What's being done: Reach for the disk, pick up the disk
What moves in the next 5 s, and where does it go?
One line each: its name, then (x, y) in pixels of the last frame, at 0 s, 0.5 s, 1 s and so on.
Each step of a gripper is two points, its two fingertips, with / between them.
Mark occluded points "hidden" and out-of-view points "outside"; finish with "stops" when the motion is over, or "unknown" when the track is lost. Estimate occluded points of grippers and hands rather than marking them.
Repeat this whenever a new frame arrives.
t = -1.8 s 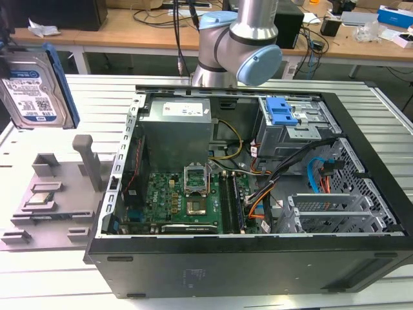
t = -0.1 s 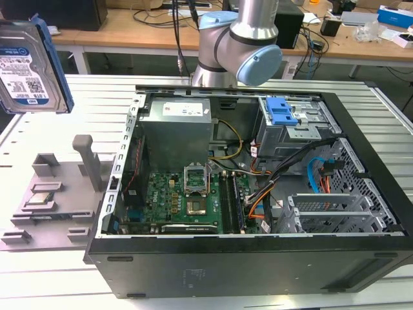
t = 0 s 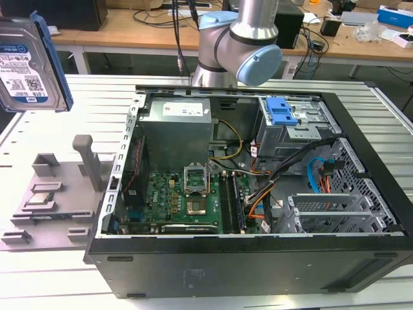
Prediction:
hard disk in blue caddy: (28, 64) (20, 45) (17, 38) (18, 37) (32, 37) (46, 37) (60, 37) (78, 38) (94, 38) (109, 39) (123, 39)
black two-finger gripper: outside outside outside outside outside outside (32, 23)/(37, 17) (49, 24)/(54, 18) (68, 25)/(73, 18) (85, 26)/(89, 19) (100, 26)/(104, 19)

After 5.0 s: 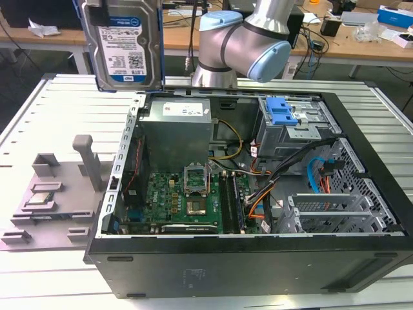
hard disk in blue caddy: (123, 39) (136, 39) (150, 40) (163, 40) (175, 40) (189, 41) (203, 41) (212, 41) (223, 42) (234, 43) (238, 45)
black two-finger gripper: (100, 26)/(104, 19) (115, 26)/(118, 20) (130, 27)/(132, 21) (143, 28)/(145, 21) (156, 28)/(157, 21) (171, 28)/(172, 22) (186, 29)/(186, 22) (196, 30)/(196, 23) (207, 30)/(207, 23) (220, 30)/(219, 24) (224, 32)/(223, 26)

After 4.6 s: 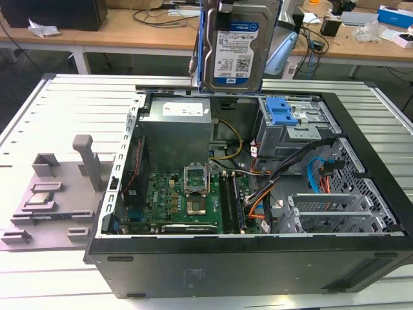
hard disk in blue caddy: (237, 43) (239, 45) (241, 48) (243, 50) (245, 54) (247, 59) (249, 65) (252, 72) (254, 79) (257, 86) (259, 93)
black two-finger gripper: (223, 30)/(222, 24) (224, 33)/(223, 26) (226, 35)/(224, 28) (227, 37)/(226, 30) (228, 41)/(227, 34) (230, 46)/(229, 39) (231, 52)/(230, 44) (233, 59)/(232, 50) (235, 67)/(234, 58) (237, 74)/(235, 65) (239, 81)/(237, 72)

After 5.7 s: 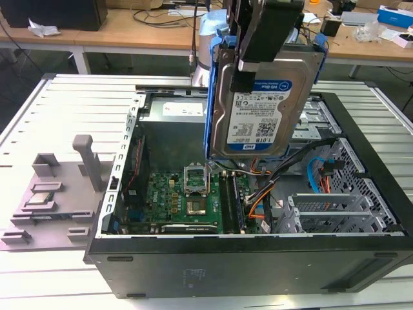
hard disk in blue caddy: (263, 103) (267, 114) (272, 128) (276, 136) (278, 142) (284, 145) (295, 147) (306, 149) (317, 150) (330, 150) (340, 150)
black two-finger gripper: (242, 92)/(240, 82) (245, 105)/(243, 93) (249, 120)/(247, 108) (251, 130)/(249, 117) (253, 137)/(250, 124) (259, 142)/(256, 128) (271, 144)/(268, 130) (284, 147)/(280, 133) (297, 149)/(292, 134) (312, 149)/(306, 134) (322, 149)/(316, 134)

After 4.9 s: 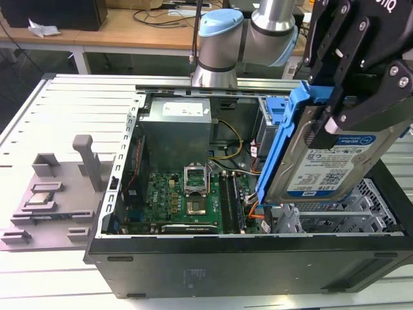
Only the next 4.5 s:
hard disk in blue caddy: (338, 150) (345, 150) (351, 150) (356, 150) (361, 151) (364, 152) (366, 154) (368, 157) (371, 157) (379, 156)
black two-finger gripper: (321, 149)/(315, 134) (328, 149)/(322, 134) (334, 149)/(327, 135) (339, 149)/(332, 135) (345, 149)/(338, 135) (349, 150)/(342, 136) (352, 152)/(345, 138) (354, 155)/(347, 141) (359, 155)/(352, 141) (367, 153)/(359, 140)

